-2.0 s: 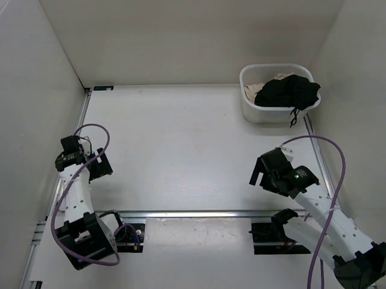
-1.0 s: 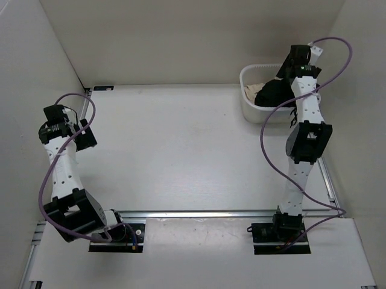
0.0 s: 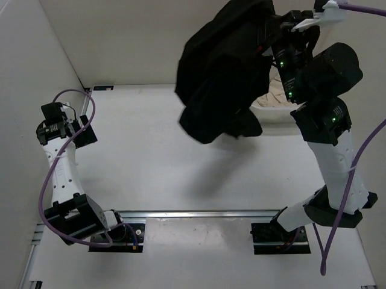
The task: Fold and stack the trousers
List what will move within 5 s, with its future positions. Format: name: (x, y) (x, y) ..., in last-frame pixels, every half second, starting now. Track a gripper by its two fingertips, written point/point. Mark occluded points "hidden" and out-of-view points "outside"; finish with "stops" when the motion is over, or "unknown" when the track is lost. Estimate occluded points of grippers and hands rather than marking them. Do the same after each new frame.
black trousers: (223, 73) (175, 137) (174, 149) (174, 151) (173, 151) (186, 155) (195, 158) stops
robot's left gripper: (73, 149)/(93, 141) (69, 147)/(90, 139) (111, 159)/(130, 156) (139, 185)/(155, 191) (143, 189)/(143, 189) (83, 143)/(83, 143) (96, 115)/(115, 115) (146, 175)/(162, 186) (155, 202)/(156, 202) (105, 162)/(109, 162) (82, 162)/(102, 158)
robot's right gripper: (257, 12)/(257, 12) (179, 85)/(188, 84) (218, 125)/(234, 127) (211, 137)/(218, 140) (207, 138)/(207, 138) (253, 133)/(253, 133) (278, 147)/(278, 147) (278, 152)/(278, 152) (281, 157)/(281, 157) (296, 166)/(296, 166) (292, 166)/(292, 166)

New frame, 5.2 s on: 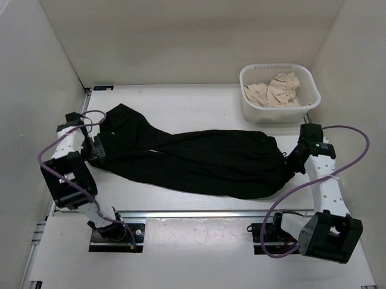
black trousers: (194, 160) (193, 160) (192, 155) (193, 172) (193, 176) (193, 177) (193, 177) (193, 176) (194, 174) (192, 173) (189, 178)
robot's left gripper: (83, 168)/(101, 162) (87, 159)/(102, 152) (77, 167)/(77, 167) (77, 196)/(77, 196) (66, 206)/(79, 196) (65, 157)/(83, 147) (101, 139)/(116, 133) (116, 137)/(116, 137) (88, 132)/(88, 132) (68, 132)/(68, 132) (60, 145)/(60, 145)
robot's right gripper: (290, 168)/(290, 168) (290, 170)/(290, 170) (309, 160)/(309, 160) (298, 195)/(298, 195) (306, 188)/(318, 201) (307, 163)/(320, 178) (287, 143)/(294, 156) (289, 152)/(289, 152) (305, 134)/(305, 134) (310, 133)/(310, 133) (309, 142)/(309, 142)

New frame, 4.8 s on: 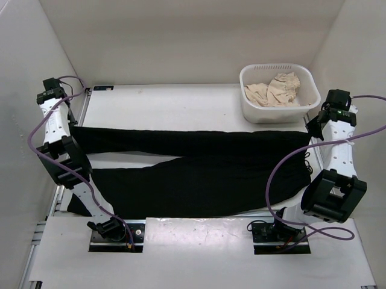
black trousers: (192, 172) (186, 183) (187, 188) (187, 190) (187, 192) (187, 193) (188, 176) (189, 168) (190, 167) (190, 168) (182, 170)
robot's left gripper: (67, 134)/(67, 134) (54, 190)/(54, 190) (45, 185)/(45, 185) (58, 203)/(58, 203) (48, 207)/(61, 196) (87, 195)/(98, 193) (88, 177)/(96, 176) (89, 169)/(99, 167) (91, 172)/(103, 170) (94, 177)/(106, 175) (103, 177)/(115, 176)
robot's right gripper: (312, 133)/(312, 133) (298, 183)/(298, 183) (322, 164)/(322, 164) (326, 187)/(326, 187) (333, 180)/(343, 194) (277, 185)/(280, 187) (276, 162)/(278, 163) (271, 140)/(287, 150) (285, 166)/(298, 183) (292, 173)/(292, 173) (280, 146)/(281, 147)

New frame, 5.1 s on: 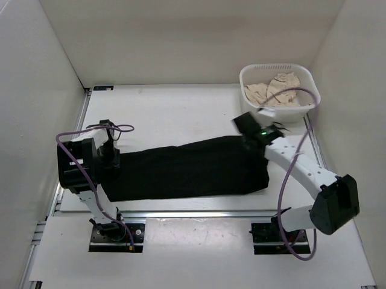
black trousers: (180, 170) (168, 172) (165, 172) (165, 172) (165, 172) (165, 172) (165, 171) (165, 171) (165, 171) (165, 171) (192, 168)
robot's left gripper: (104, 177)/(115, 177) (105, 176)/(115, 177) (104, 175)/(115, 176) (102, 174)/(116, 175) (100, 169)/(115, 170) (99, 173)/(114, 173) (99, 176)/(114, 176) (99, 176)/(114, 176) (98, 177)/(114, 176) (99, 177)/(114, 177) (102, 167)/(117, 166)
robot's right gripper: (255, 142)/(256, 143) (190, 160)/(191, 160) (163, 171)/(175, 162) (172, 165)/(180, 158) (165, 176)/(173, 166) (159, 169)/(163, 165) (160, 160)/(160, 160) (158, 185)/(163, 173) (197, 157)/(214, 152) (220, 163)/(229, 165) (249, 160)/(249, 160)

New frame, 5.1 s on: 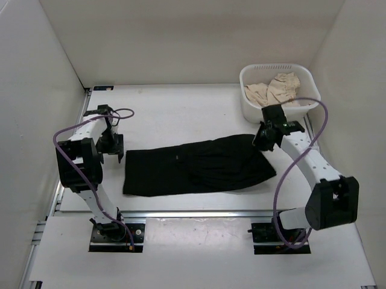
black trousers: (200, 167) (184, 175) (178, 177) (177, 163) (168, 160) (163, 161) (161, 161) (158, 164) (155, 166) stops
robot's left gripper: (105, 163)/(120, 162) (143, 176)/(154, 175) (150, 178)/(150, 178) (159, 146)/(159, 146) (154, 148)/(154, 148) (149, 150)/(149, 150) (149, 150)/(149, 150) (148, 150)/(148, 150) (144, 151)/(148, 150) (127, 141)/(143, 138) (129, 148)/(148, 151)
robot's right gripper: (254, 148)/(254, 148) (177, 148)/(177, 148) (189, 157)/(189, 157) (171, 138)/(171, 138) (154, 145)/(154, 145) (143, 153)/(143, 153) (142, 153)/(142, 153) (142, 154)/(142, 154) (129, 165)/(141, 154) (145, 146)/(161, 136) (193, 158)/(207, 158)

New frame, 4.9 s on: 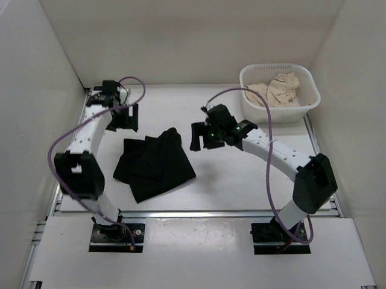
black trousers: (155, 166) (155, 166) (155, 166) (154, 154) (144, 152) (139, 154) (138, 159) (138, 159) (141, 159) (157, 159) (182, 158)
robot's left gripper: (118, 130)/(137, 130) (138, 176)/(155, 185) (148, 170)/(149, 171) (139, 129)/(139, 129) (123, 143)/(130, 143) (94, 149)/(112, 145) (98, 157)/(116, 152) (83, 135)/(102, 130) (84, 170)/(102, 162) (92, 162)/(108, 153) (110, 150)/(127, 145)
robot's right gripper: (190, 148)/(206, 146) (185, 157)/(198, 159) (184, 165)/(198, 166) (187, 171)/(193, 172) (182, 169)/(193, 170) (174, 161)/(184, 162) (172, 164)/(181, 165) (179, 163)/(192, 163) (173, 151)/(181, 152) (194, 160)/(194, 160) (228, 158)/(228, 158)

